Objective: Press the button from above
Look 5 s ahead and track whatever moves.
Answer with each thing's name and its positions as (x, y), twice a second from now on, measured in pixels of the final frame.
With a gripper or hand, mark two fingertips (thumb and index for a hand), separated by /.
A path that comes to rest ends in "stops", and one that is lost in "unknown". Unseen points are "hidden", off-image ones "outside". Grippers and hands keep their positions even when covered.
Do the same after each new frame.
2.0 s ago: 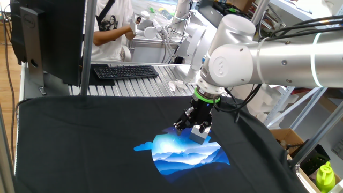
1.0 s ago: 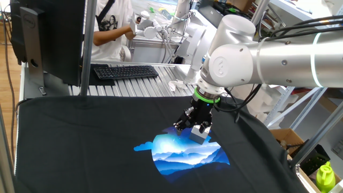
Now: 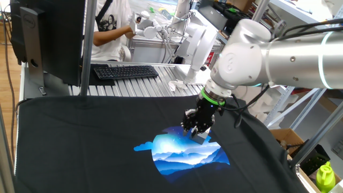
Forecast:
hand on the left: (134, 25)/(137, 23) (134, 25)/(137, 23) (134, 25)/(137, 23) (134, 25)/(137, 23) (131, 23)/(134, 20) (128, 20)/(131, 17) (128, 20)/(131, 17) (129, 19)/(132, 16) (133, 17)/(136, 13) (136, 16)/(140, 13) (140, 16)/(144, 12)
hand on the right: (133, 32)/(136, 34) (133, 32)/(136, 34) (133, 32)/(136, 34) (133, 32)/(136, 34) (132, 32)/(134, 34) (131, 32)/(134, 34) (131, 32)/(134, 34) (132, 31)/(135, 33) (135, 28)/(139, 30) (136, 26)/(140, 28) (138, 25)/(142, 26)
gripper: (183, 135)/(192, 137) (187, 136)/(187, 136) (187, 136)/(187, 136) (187, 136)/(187, 136) (187, 136)/(187, 136) (187, 136)/(187, 136) (187, 136)/(187, 136) (187, 134)/(187, 134) (192, 127)/(192, 127) (197, 120)/(197, 120) (201, 117)/(201, 117)

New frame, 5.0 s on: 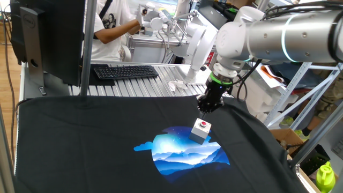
hand on the left: (140, 16)/(144, 12) (144, 17)/(148, 14) (146, 18)/(150, 15) (147, 20)/(151, 17) (147, 22)/(151, 19) (146, 25)/(150, 23) (146, 26)/(150, 24) (146, 27)/(150, 25) (148, 23)/(152, 20) (149, 20)/(152, 17) (149, 19)/(153, 15)
hand on the right: (138, 25)/(142, 26) (141, 25)/(145, 26) (142, 25)/(146, 26) (142, 25)/(146, 27) (141, 26)/(145, 28) (141, 26)/(144, 29) (141, 26)/(144, 29) (141, 27)/(144, 29) (142, 24)/(146, 26) (143, 22)/(147, 25) (144, 20)/(148, 23)
gripper: (201, 117)/(201, 117) (205, 116)/(205, 116) (206, 115)/(206, 115) (205, 115)/(205, 115) (204, 119)/(204, 119) (204, 123)/(204, 123) (203, 123)/(203, 123) (203, 124)/(203, 124) (204, 123)/(204, 123) (209, 115)/(209, 115) (210, 114)/(210, 114)

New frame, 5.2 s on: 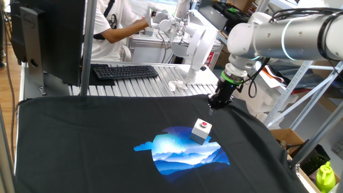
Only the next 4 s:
hand on the left: (150, 18)/(153, 14) (150, 18)/(153, 14) (149, 16)/(153, 13) (147, 14)/(150, 11) (143, 14)/(147, 10) (140, 14)/(144, 10) (139, 14)/(143, 10) (138, 17)/(141, 15) (137, 20)/(139, 23)
hand on the right: (144, 19)/(148, 23) (144, 19)/(148, 23) (144, 20)/(148, 23) (143, 21)/(147, 23) (141, 24)/(145, 25) stops
gripper: (210, 114)/(210, 114) (210, 114)/(210, 114) (210, 113)/(210, 113) (209, 112)/(209, 112) (205, 115)/(205, 115) (202, 118)/(202, 118) stops

